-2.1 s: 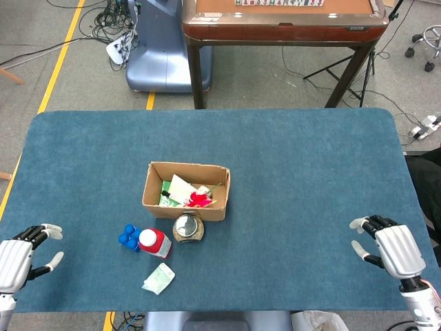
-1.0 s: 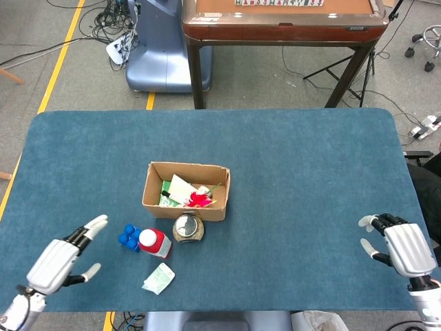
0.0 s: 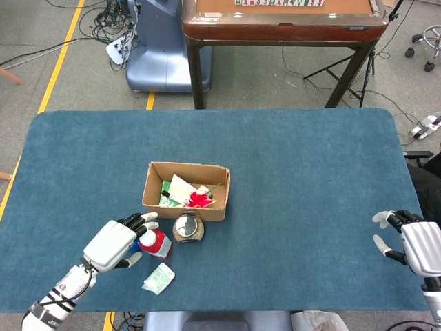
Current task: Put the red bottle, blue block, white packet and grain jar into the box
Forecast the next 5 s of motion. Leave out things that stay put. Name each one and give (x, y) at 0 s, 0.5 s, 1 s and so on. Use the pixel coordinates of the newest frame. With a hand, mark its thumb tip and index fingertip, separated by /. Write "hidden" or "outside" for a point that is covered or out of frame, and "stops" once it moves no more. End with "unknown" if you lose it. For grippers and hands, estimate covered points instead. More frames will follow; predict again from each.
red bottle with white cap: (155, 243) (155, 243) (156, 245) (155, 244) (152, 243) (137, 238) (118, 227) (116, 208) (148, 194) (161, 189) (162, 190)
left robot hand: (141, 254)/(158, 226) (142, 254)/(161, 226) (144, 254)/(163, 227) (146, 253)/(161, 229) (142, 252)/(156, 228) (127, 249)/(141, 224) (108, 242)/(121, 213) (105, 226)/(116, 195) (137, 210)/(149, 180) (151, 202)/(164, 174) (152, 201)/(166, 167)

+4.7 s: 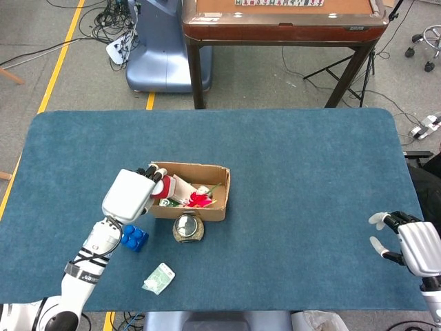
red bottle with white cap: (163, 187) (161, 192) stops
blue toy block: (133, 238) (133, 238) (133, 238) (133, 238) (133, 238) (133, 238) (133, 238) (133, 240) (131, 246) (127, 247) (110, 227)
left robot hand: (154, 199)/(166, 172) (150, 202)/(165, 163) (140, 214)/(157, 167) (120, 232)/(135, 194) (105, 257)/(117, 229) (107, 265)/(123, 232) (114, 261)/(132, 227) (119, 259)/(137, 229) (123, 259)/(138, 232) (124, 259)/(134, 231) (107, 241)/(115, 211)

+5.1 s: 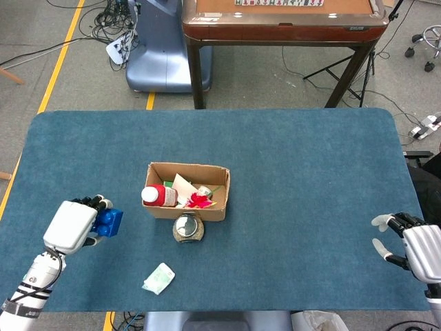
blue toy block: (106, 222) (131, 200) (168, 191) (184, 195) stops
left robot hand: (103, 237)/(111, 205) (129, 216)/(136, 183) (165, 206)/(175, 169) (171, 203)/(181, 157) (143, 229)/(158, 180) (140, 253)/(159, 224) (145, 279)/(158, 265) (148, 290)/(159, 283) (152, 288)/(167, 279) (153, 286)/(167, 274) (155, 288)/(167, 281)
right robot hand: (373, 240)/(372, 223) (373, 240)/(371, 223) (371, 241)/(369, 224) (371, 241)/(369, 225) (372, 241)/(370, 224) (376, 238)/(375, 222) (380, 236)/(379, 220) (384, 235)/(384, 219) (392, 234)/(393, 217) (396, 234)/(398, 217) (396, 234)/(398, 217)

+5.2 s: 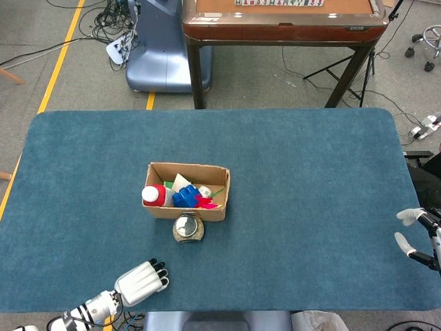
left robot hand: (156, 288)/(166, 283) (155, 290)/(166, 283) (149, 287)/(160, 279) (138, 277)/(147, 267) (143, 250)/(149, 240) (180, 229)/(188, 219) (204, 211)/(212, 200) (208, 199)/(220, 184) (211, 199)/(227, 177) (206, 212)/(223, 187) (195, 228)/(212, 205)

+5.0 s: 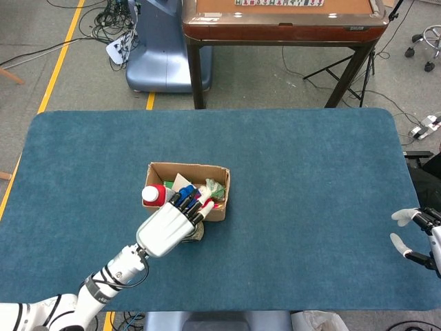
grain jar with metal lid: (188, 228) (188, 228) (188, 228) (188, 228) (188, 228) (188, 228) (188, 227) (187, 229) (184, 234) stops
left robot hand: (196, 227)/(213, 203) (182, 247)/(197, 237) (174, 255)/(191, 253) (178, 249)/(201, 247) (183, 243)/(212, 240) (181, 238)/(211, 232) (180, 237)/(207, 233) (179, 236)/(199, 240) (177, 240)/(196, 246) (173, 243)/(193, 249) (173, 244)/(199, 243)
right robot hand: (392, 234)/(392, 217) (393, 234)/(394, 217) (396, 232)/(398, 215) (401, 230)/(403, 213) (404, 230)/(406, 212) (404, 230)/(407, 212) (404, 230)/(406, 212) (405, 230)/(408, 212) (403, 230)/(406, 212) (401, 230)/(403, 213) (400, 230)/(402, 213)

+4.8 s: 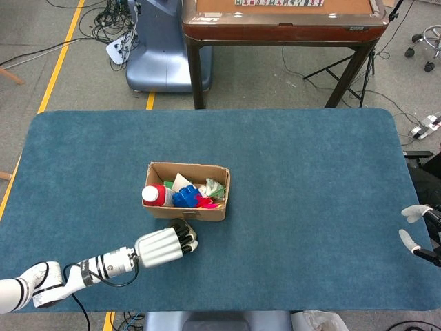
grain jar with metal lid: (181, 234) (181, 234) (181, 236) (182, 238) (184, 241) (181, 241) (173, 240) (167, 234) (173, 219) (200, 201) (207, 189)
left robot hand: (173, 243)/(195, 246) (174, 245)/(205, 240) (174, 242)/(202, 230) (174, 244)/(195, 235) (175, 248)/(197, 239) (171, 249)/(193, 239) (162, 250)/(186, 237) (156, 245)/(179, 230) (163, 231)/(183, 214) (190, 213)/(210, 197) (200, 202)/(220, 189)

